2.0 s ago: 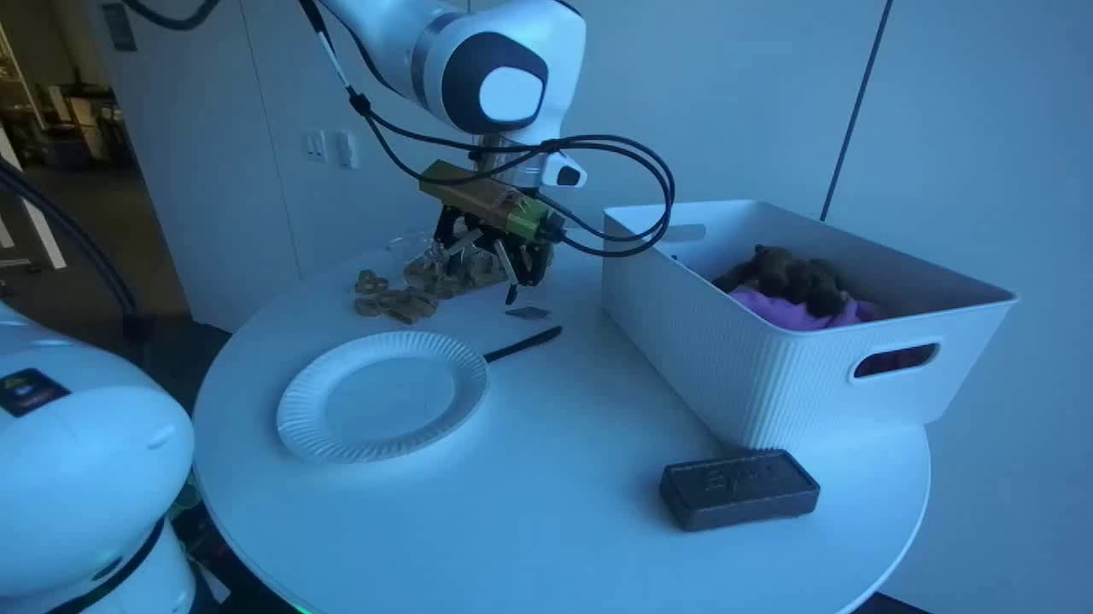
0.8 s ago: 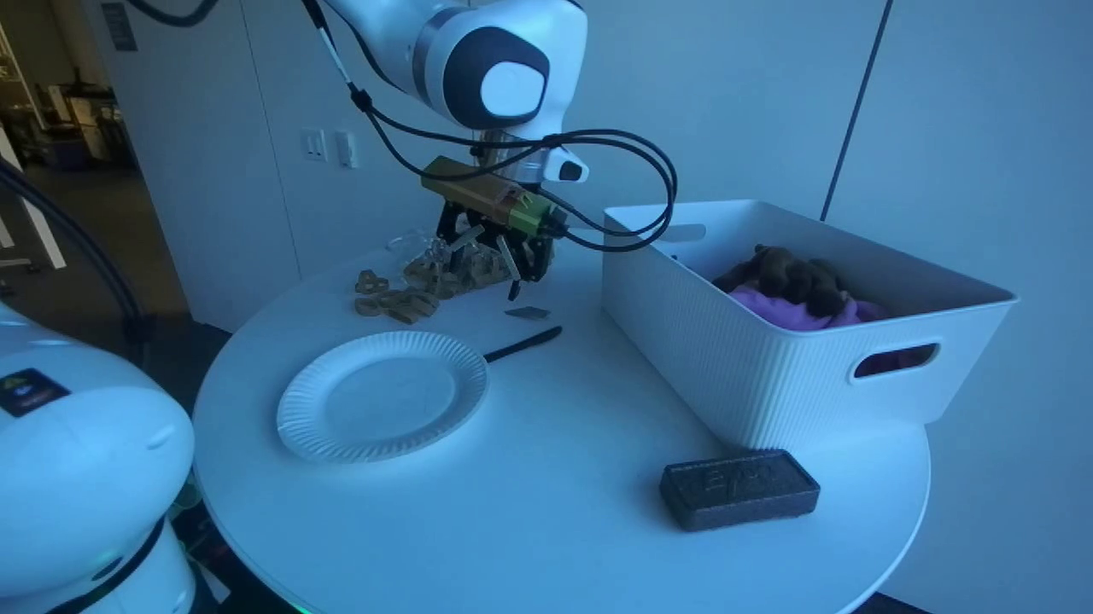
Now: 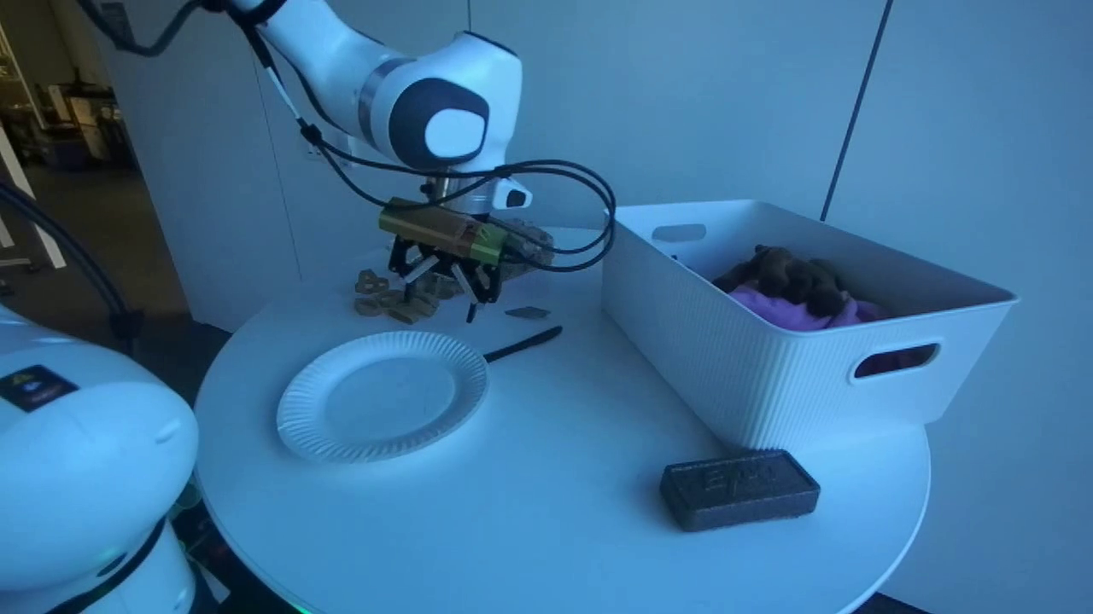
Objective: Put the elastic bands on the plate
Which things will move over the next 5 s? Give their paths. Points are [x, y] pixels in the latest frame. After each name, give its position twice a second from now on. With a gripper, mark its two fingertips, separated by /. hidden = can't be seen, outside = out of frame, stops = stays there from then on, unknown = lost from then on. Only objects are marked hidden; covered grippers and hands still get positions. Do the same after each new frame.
coiled tan elastic band: [410, 302] [410, 302] [410, 302] [408, 303] [406, 304] [407, 299] [412, 278] [411, 295] [420, 334] [400, 354] [384, 363]
gripper: [468, 321]/[411, 303] [414, 305]/[353, 307] [442, 269]/[389, 285] [452, 311]/[400, 321] [427, 323]/[401, 324] [408, 319]/[408, 319] [414, 280]/[412, 280] [414, 306]/[413, 306] [423, 341]/[408, 336] [431, 313]/[383, 303] [412, 284]/[348, 282]

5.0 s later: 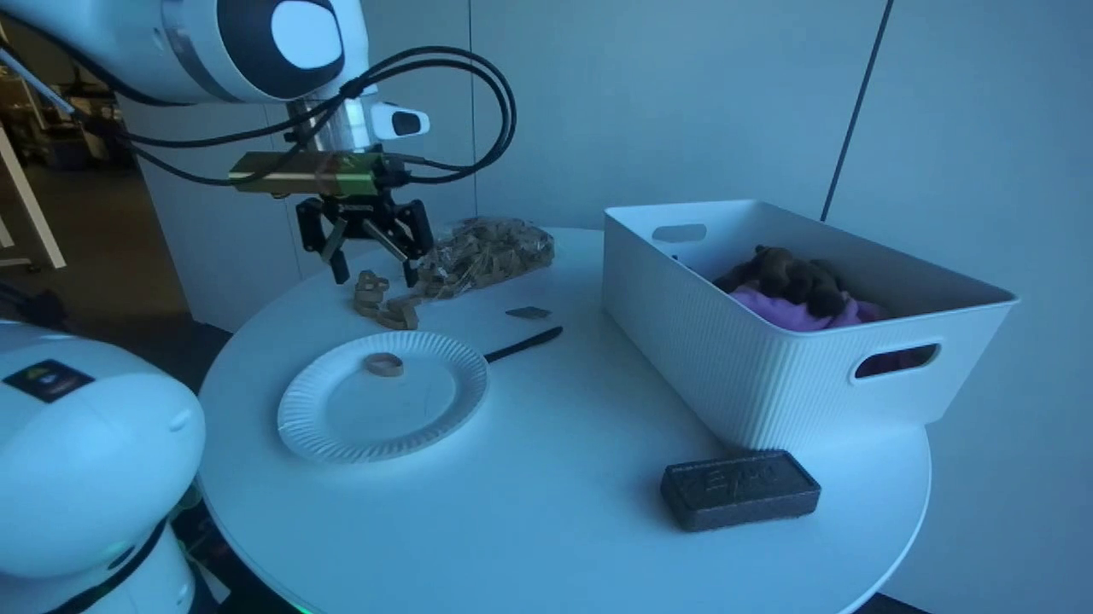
clump of tan elastic bands: [396, 314] [396, 314] [396, 314] [396, 314] [393, 313] [394, 296] [399, 294] [403, 335] [406, 364] stops
gripper: [412, 284]/[348, 282] [424, 317]/[360, 324] [430, 330]/[372, 347] [422, 324]/[377, 341] [399, 331]/[384, 337] [404, 306]/[404, 306] [418, 302]/[418, 302] [421, 342]/[414, 341] [444, 351]/[401, 341] [434, 304]/[368, 301] [376, 288]/[307, 290]

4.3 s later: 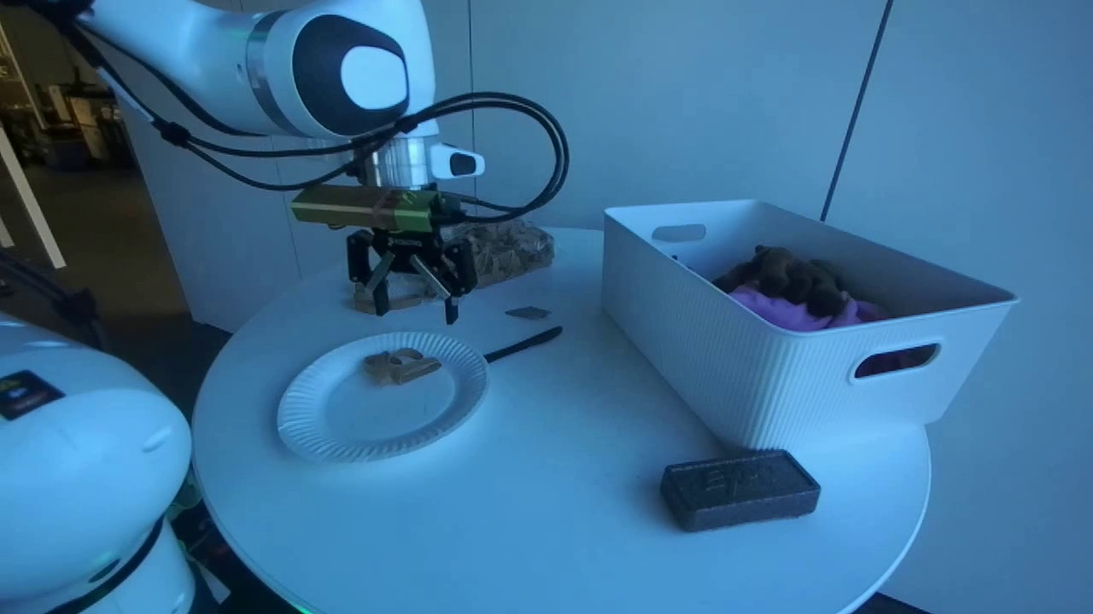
gripper: [451, 321]/[387, 315] [393, 288]/[325, 288] [354, 301]/[287, 307] [380, 293]/[328, 314] [398, 286]/[354, 316] [417, 257]/[377, 291] [459, 247]/[421, 284] [419, 276]/[377, 307] [411, 251]/[373, 284] [404, 284]/[386, 298] [395, 294]/[389, 297]

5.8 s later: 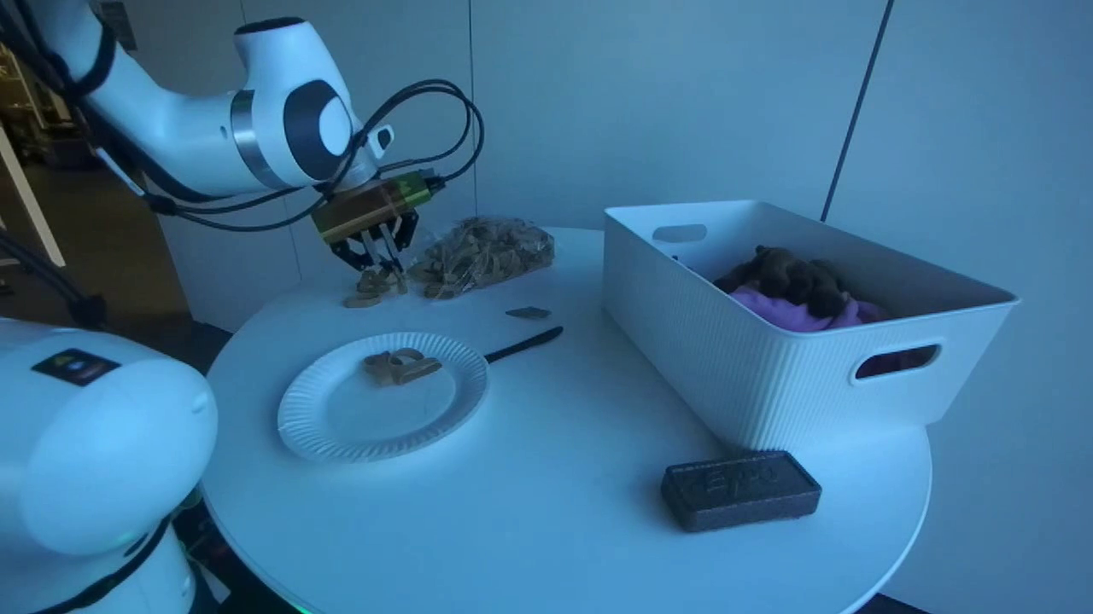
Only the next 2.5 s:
clump of tan elastic bands: [391, 278] [404, 284] [411, 316] [426, 344] [442, 353] [442, 353]
gripper: [396, 270]/[392, 272] [413, 268]/[408, 270] [416, 307]/[409, 307] [439, 307]/[402, 303] [468, 285]/[406, 277] [453, 273]/[393, 265]

